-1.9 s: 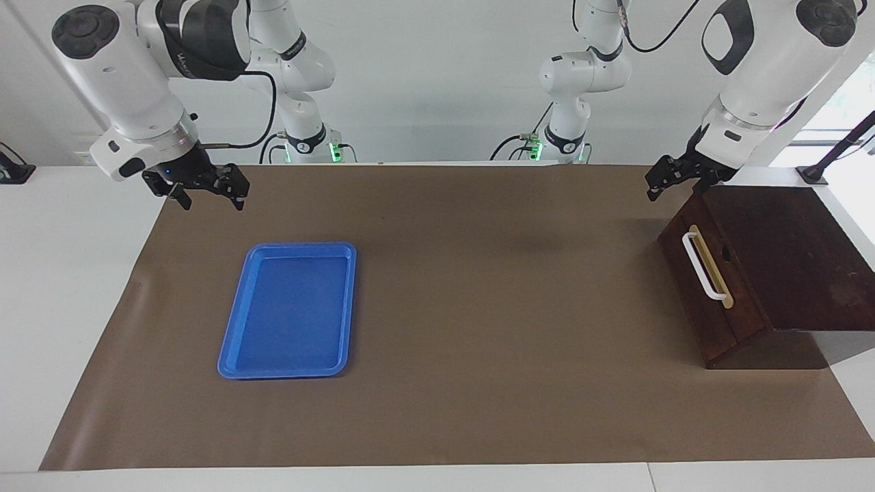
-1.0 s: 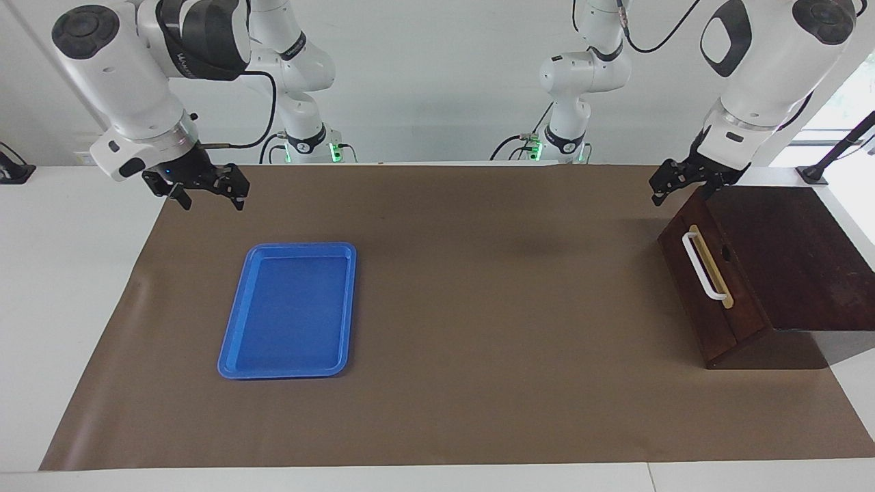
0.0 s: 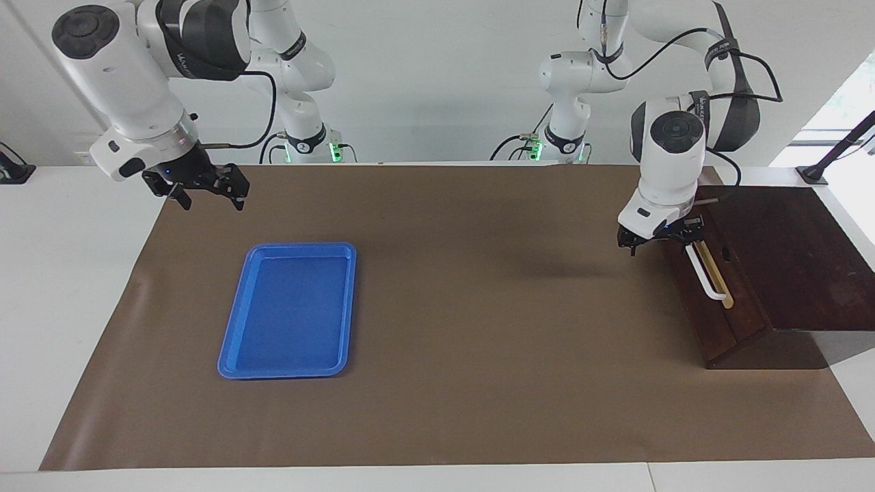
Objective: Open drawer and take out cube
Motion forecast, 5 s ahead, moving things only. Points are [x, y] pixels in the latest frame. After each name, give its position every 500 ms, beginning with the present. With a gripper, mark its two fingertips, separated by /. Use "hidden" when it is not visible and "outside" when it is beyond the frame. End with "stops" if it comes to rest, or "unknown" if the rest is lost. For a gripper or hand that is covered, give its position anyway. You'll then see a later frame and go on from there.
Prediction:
wooden drawer with white handle: [763, 273] [763, 273] [763, 273] [763, 273] [738, 273] [713, 273] [699, 273] stops
yellow cube: hidden hidden hidden hidden [708, 250] [692, 250] [678, 250] stops
robot's left gripper: [635, 253]/[680, 250] [655, 263]/[700, 258] [659, 270]/[704, 265] [658, 276]/[701, 272] [637, 280]/[680, 276] [605, 282]/[646, 276] [593, 282]/[634, 276] [588, 282]/[628, 275] [595, 275]/[637, 266] [620, 250]/[661, 235] [694, 246]/[706, 214]
robot's right gripper: [190, 206]/[239, 206] [190, 206]/[239, 206] [190, 206]/[239, 206] [190, 206]/[239, 206] [190, 206]/[239, 206] [190, 206]/[239, 206] [190, 206]/[239, 206] [190, 206]/[239, 206] [173, 213]/[220, 220] [214, 236]/[236, 264] [308, 256]/[312, 294]

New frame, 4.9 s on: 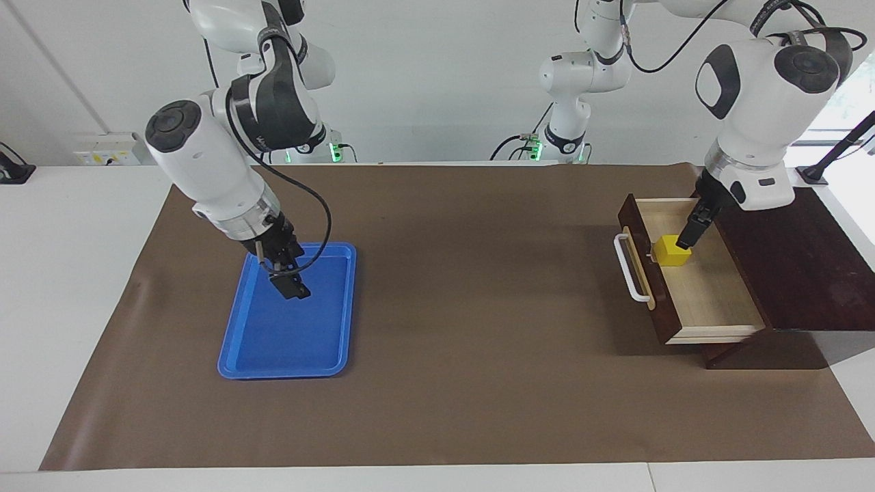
yellow cube: [673, 250] [673, 250] [673, 250] [673, 250] [673, 250] [674, 251] [683, 242] [650, 233] [556, 232] [515, 243] [506, 247]
robot's left gripper: [684, 245]/[702, 214] [717, 257]/[704, 222] [708, 258]/[686, 226] [701, 263]/[680, 231] [695, 266]/[675, 235] [687, 263]/[676, 244] [702, 254]/[689, 235] [670, 243]/[655, 223] [563, 242]/[552, 222] [528, 254]/[515, 233] [518, 257]/[507, 237]
robot's right gripper: [296, 257]/[302, 294] [341, 261]/[341, 301] [352, 268]/[360, 306] [358, 266]/[369, 303] [375, 255]/[391, 289] [389, 256]/[403, 290] [421, 250]/[428, 288] [444, 253]/[446, 293] [458, 250]/[461, 289] [465, 250]/[469, 288] [476, 246]/[484, 282]

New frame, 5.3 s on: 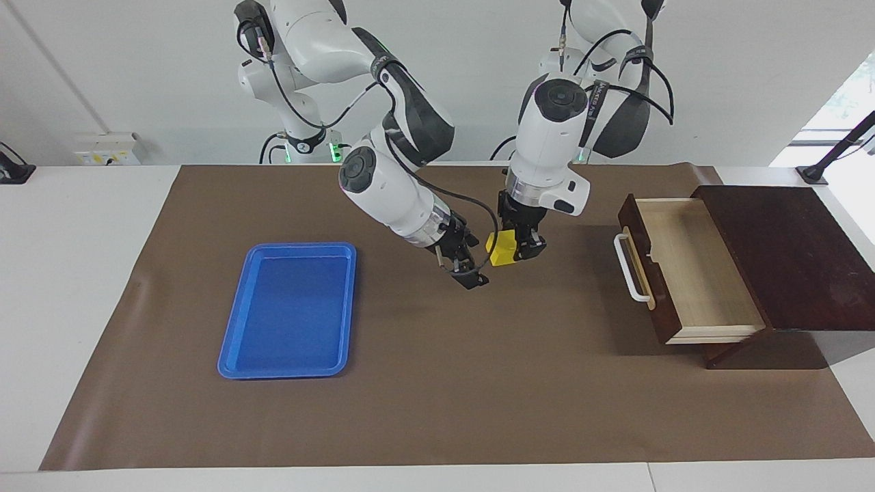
wooden drawer with white handle: [693, 273] [693, 273] [693, 273] [693, 273] [693, 273] [693, 273] [693, 273] [693, 273] [694, 273] [712, 273] [742, 273]
yellow cube: [502, 247] [502, 247] [502, 247] [502, 247] [502, 247] [500, 247] [498, 249] [471, 262] [361, 297] [312, 310] [312, 317]
robot's left gripper: [519, 259]/[507, 239] [518, 259]/[507, 239] [518, 259]/[507, 240] [518, 260]/[507, 240] [518, 259]/[506, 240] [514, 259]/[503, 240] [525, 265]/[506, 233] [578, 276]/[560, 240] [631, 282]/[614, 246] [666, 282]/[648, 246] [711, 279]/[690, 245]
robot's right gripper: [475, 246]/[484, 282] [474, 241]/[485, 276] [477, 234]/[491, 268] [483, 234]/[496, 268] [489, 230]/[503, 263] [492, 241]/[499, 261] [488, 244]/[496, 265] [469, 257]/[476, 278] [350, 292]/[352, 315] [309, 298]/[306, 320] [310, 312]/[305, 334]

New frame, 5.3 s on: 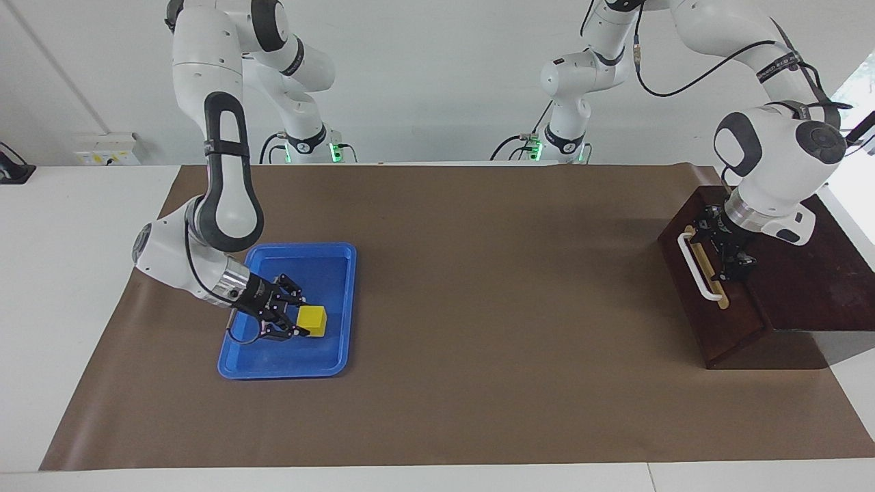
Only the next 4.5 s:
robot's left gripper: [717, 278]/[696, 244] [720, 276]/[701, 242] [702, 275]/[686, 240] [689, 251]/[686, 217] [675, 227]/[698, 201] [641, 203]/[681, 190] [639, 191]/[680, 181] stops
robot's right gripper: [311, 312]/[307, 333] [318, 313]/[315, 334] [321, 315]/[317, 335] [320, 308]/[315, 336] [301, 293]/[297, 328] [287, 233]/[294, 265] [253, 179]/[280, 198] [224, 188]/[271, 189] [217, 186]/[267, 182] [213, 186]/[263, 183]

